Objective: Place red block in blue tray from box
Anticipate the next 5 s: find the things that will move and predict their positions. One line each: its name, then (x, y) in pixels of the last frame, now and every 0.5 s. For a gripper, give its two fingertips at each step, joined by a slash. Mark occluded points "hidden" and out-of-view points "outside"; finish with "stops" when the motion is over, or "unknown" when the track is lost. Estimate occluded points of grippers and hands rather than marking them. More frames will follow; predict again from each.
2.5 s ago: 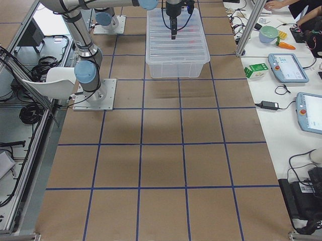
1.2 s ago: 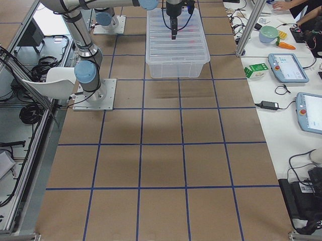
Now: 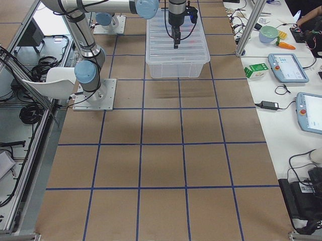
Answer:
clear ribbed plastic lid: (177, 34) (177, 34) (177, 34) (177, 34) (177, 34) (177, 36) (177, 39) (177, 42) (178, 46) (177, 49) (177, 52)
robot's left gripper: outside outside outside outside outside outside outside outside/(170, 0) outside/(170, 1) (168, 0)/(169, 4) (166, 6)/(167, 9)
robot's right gripper: (173, 39)/(176, 49) (174, 52)/(176, 63) (176, 59)/(178, 70) (176, 60)/(178, 70) (177, 61)/(179, 71) (177, 62)/(180, 73) (178, 66)/(181, 76) (178, 71)/(182, 82) (179, 76)/(182, 88) (178, 81)/(182, 93) (177, 87)/(180, 99)

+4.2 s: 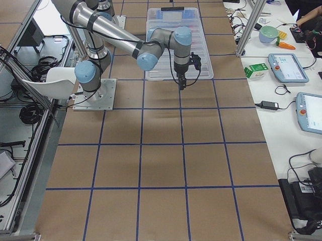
clear ribbed plastic lid: (178, 48) (177, 50) (177, 53) (177, 56) stops
robot's left gripper: outside/(170, 2) (167, 2)/(168, 6) (166, 8)/(166, 12) (166, 16)/(167, 19) (167, 23)/(167, 27) (169, 27)/(169, 31) (169, 30)/(169, 34) (169, 31)/(169, 35) (168, 32)/(169, 36) (169, 33)/(169, 36) (172, 25)/(172, 27)
robot's right gripper: (179, 77)/(182, 89) (178, 82)/(181, 94) (177, 87)/(180, 100) (178, 86)/(181, 98) (174, 70)/(176, 82) (167, 56)/(169, 69) (171, 42)/(172, 54) (175, 32)/(175, 42) stops

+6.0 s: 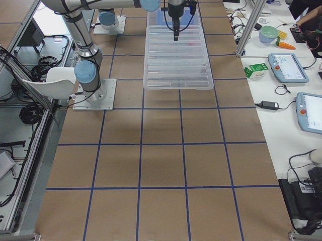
clear ribbed plastic lid: (177, 56) (177, 56) (177, 56) (177, 56) (177, 56) (177, 56) (177, 56) (177, 53) (178, 50) (178, 45) (177, 38)
robot's left gripper: outside outside (172, 3)/(173, 5) (172, 10)/(172, 12) (172, 13)/(172, 15) (173, 8)/(174, 12) outside outside outside stops
robot's right gripper: (175, 31)/(176, 40) (175, 31)/(176, 40) (175, 31)/(176, 41) (176, 32)/(177, 41) (178, 49)/(181, 60) (175, 76)/(178, 89) (172, 91)/(174, 105) (171, 92)/(173, 106) (172, 88)/(174, 101) (175, 79)/(176, 91) (177, 69)/(177, 80)

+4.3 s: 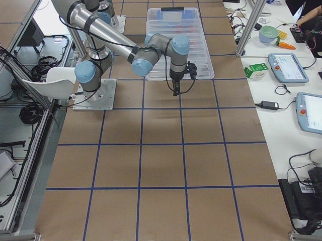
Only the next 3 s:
clear ribbed plastic lid: (178, 48) (177, 41) (177, 36) stops
robot's right gripper: (174, 83)/(175, 96) (177, 73)/(177, 84) (177, 65)/(177, 76) (178, 63)/(179, 73) (182, 56)/(183, 66) (173, 40)/(174, 51) (171, 30)/(171, 41)

